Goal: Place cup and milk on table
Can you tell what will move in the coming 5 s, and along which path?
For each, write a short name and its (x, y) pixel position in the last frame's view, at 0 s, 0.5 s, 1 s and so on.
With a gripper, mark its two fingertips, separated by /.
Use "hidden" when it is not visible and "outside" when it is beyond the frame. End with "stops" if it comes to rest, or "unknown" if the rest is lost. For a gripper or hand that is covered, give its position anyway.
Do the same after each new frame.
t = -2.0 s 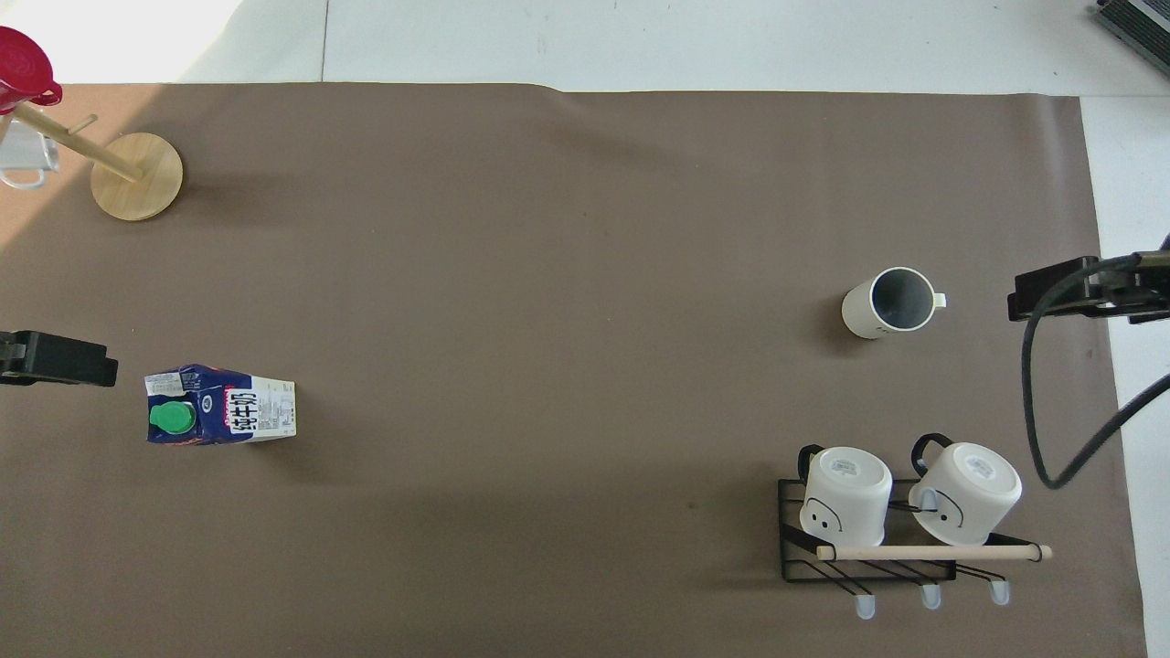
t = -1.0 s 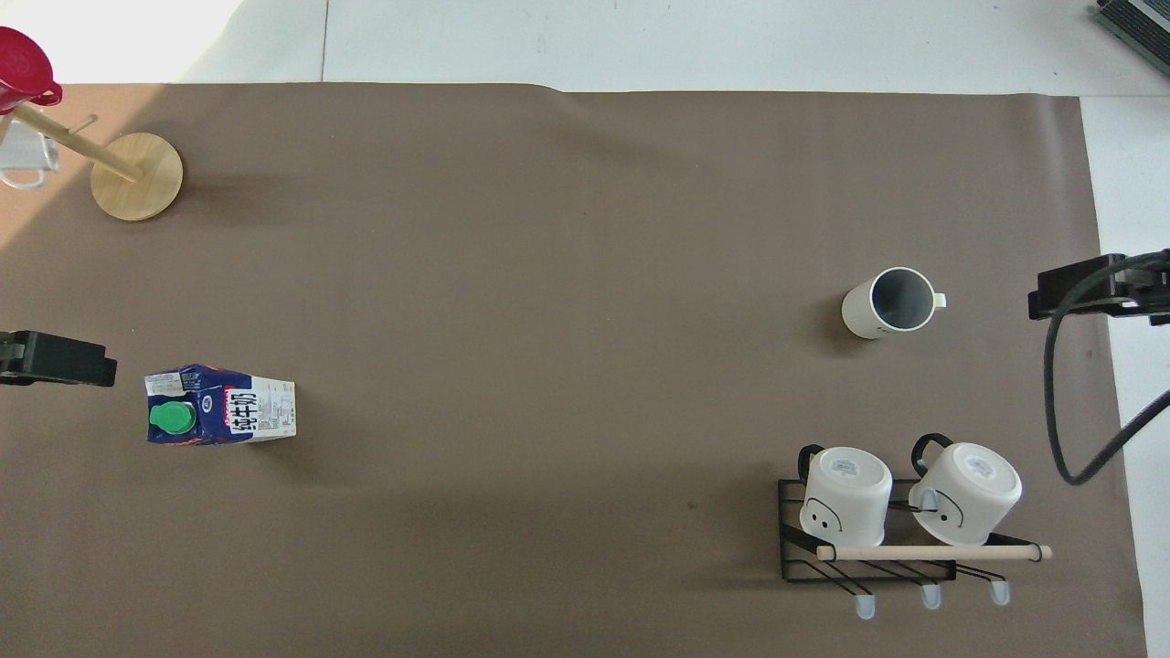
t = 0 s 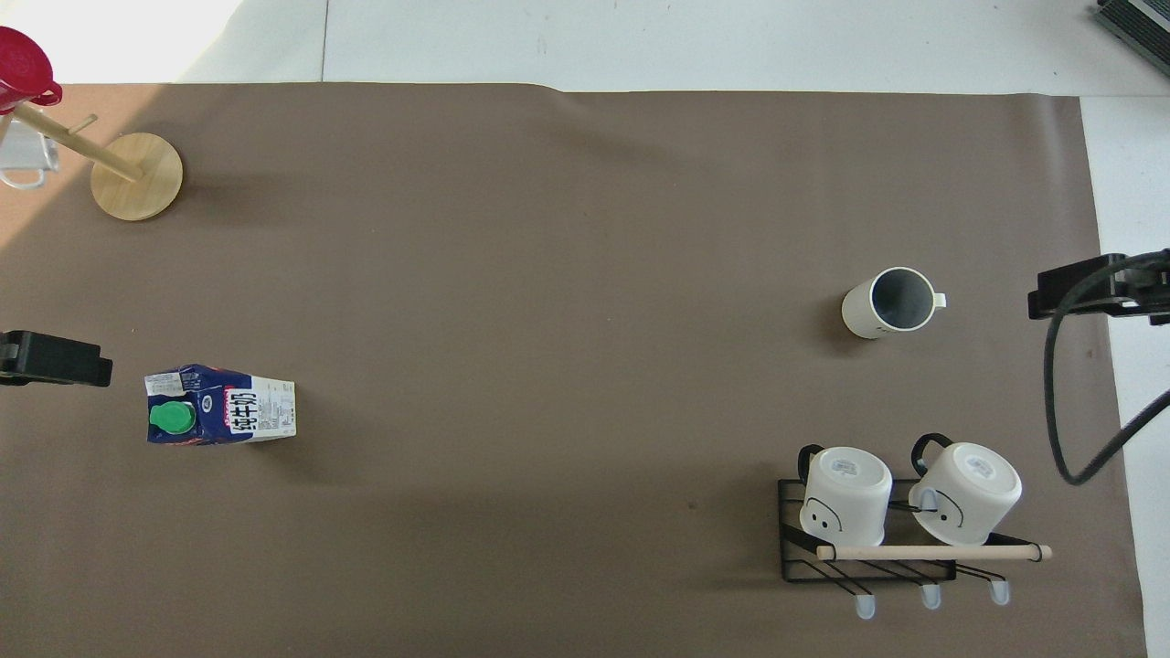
robot's left gripper: (97, 371)/outside (99, 388)/outside (105, 401)/outside (124, 407)/(20, 407) (149, 405)/(50, 403) (171, 391)/(77, 390) (194, 393)/(106, 392) (202, 389)/(116, 388) (215, 392)/(131, 391) (223, 402)/(141, 401) (222, 395)/(141, 390)
robot's right gripper: (1153, 310)/(1039, 305) (1153, 310)/(1039, 305) (1153, 310)/(1039, 305) (1153, 310)/(1039, 305) (1153, 310)/(1039, 305) (1154, 291)/(1040, 285) (1133, 283)/(1023, 278) (1046, 258)/(953, 254) (989, 255)/(907, 251) (976, 254)/(897, 251) (954, 259)/(880, 256)

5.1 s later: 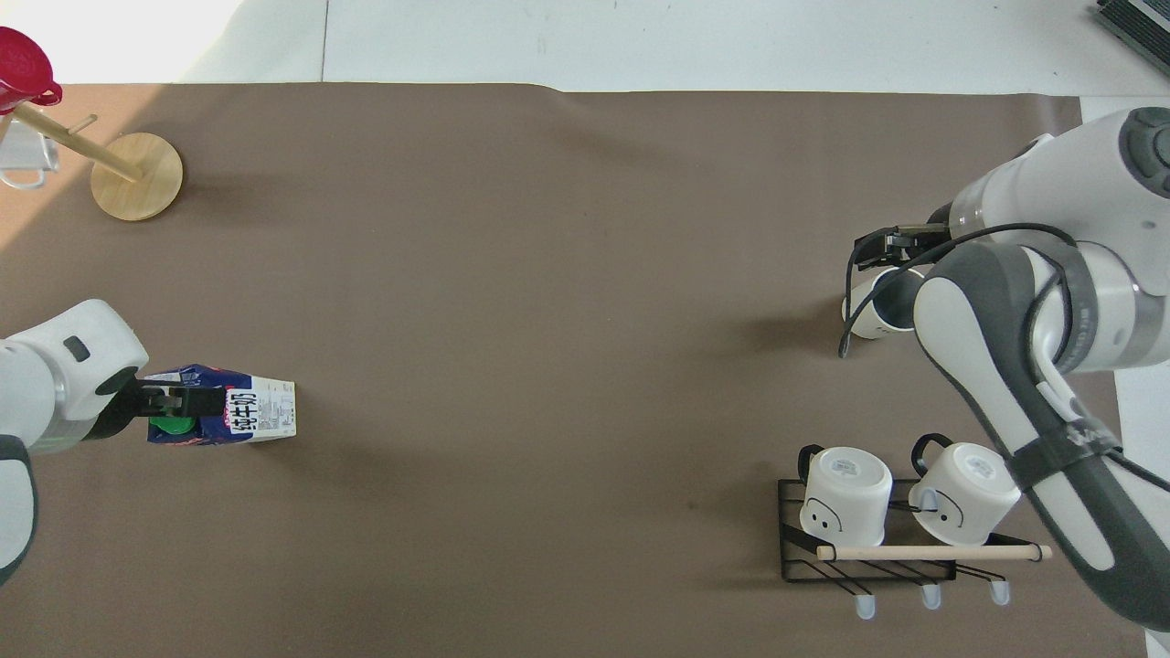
blue and white milk carton: (221, 406) (221, 406) (220, 405) (218, 401) (208, 391) (193, 377) (212, 369) (237, 367) (260, 367) (274, 366) (293, 370)
white cup with dark interior: (890, 303) (890, 303) (890, 303) (890, 301) (867, 290) (817, 281) hidden hidden hidden hidden hidden
robot's left gripper: (216, 396)/(137, 391) (219, 396)/(140, 391) (216, 397)/(154, 392) (211, 398)/(166, 394) (197, 383)/(154, 379) (182, 371)/(136, 369) (210, 363)/(161, 361) (214, 353)/(164, 352) (260, 359)/(211, 360) (271, 357)/(222, 359) (284, 358)/(235, 362)
robot's right gripper: (938, 263)/(866, 261) (896, 293)/(828, 291) (898, 304)/(836, 303) (871, 307)/(851, 307) (858, 284)/(855, 284) (783, 273)/(780, 273) (683, 312)/(680, 312) (597, 355)/(594, 355) (557, 380)/(554, 380) (543, 388)/(535, 388) (570, 385)/(508, 379)

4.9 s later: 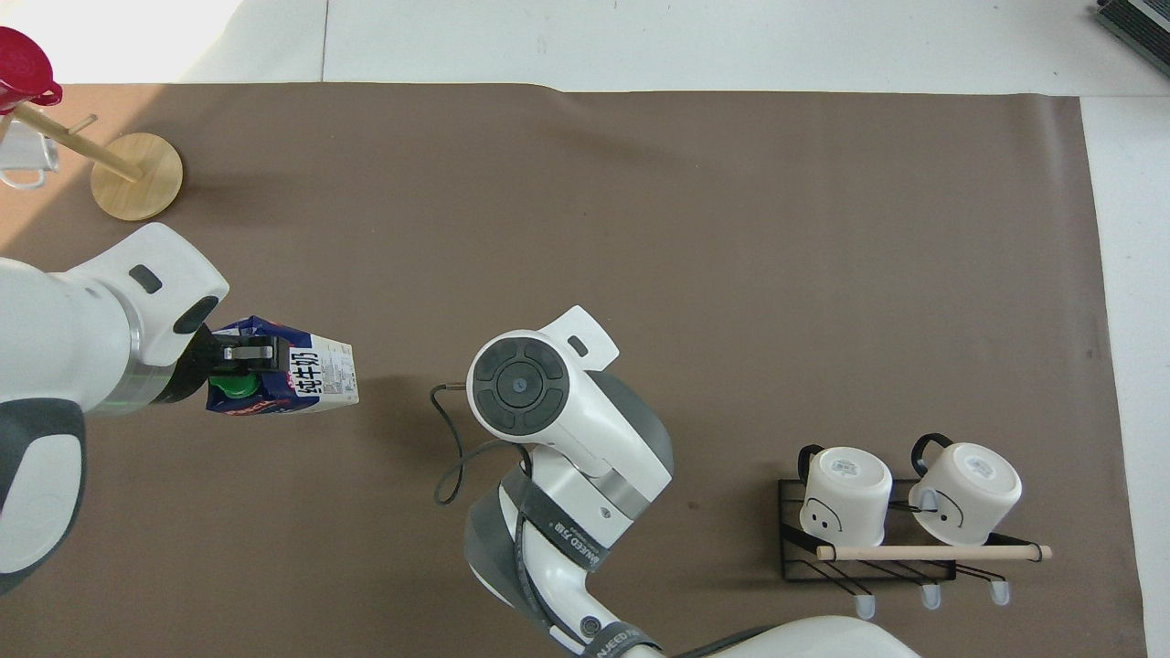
blue and white milk carton: (280, 367) (342, 379) (408, 391) (445, 398) (461, 401) stops
robot's left gripper: (276, 357)/(226, 360) (348, 372)/(299, 377) (416, 379)/(369, 382) (446, 385)/(401, 388) (469, 390)/(426, 392) (475, 397)/(431, 400) (488, 396)/(415, 401) (437, 389)/(346, 401) (217, 340)/(110, 341) (121, 356)/(11, 353) (134, 356)/(27, 354)
robot's right gripper: (563, 389)/(515, 386) (635, 314)/(560, 293) (855, 261)/(768, 233) (1011, 289)/(907, 271) (1092, 313)/(985, 295) (1094, 318)/(986, 302) stops

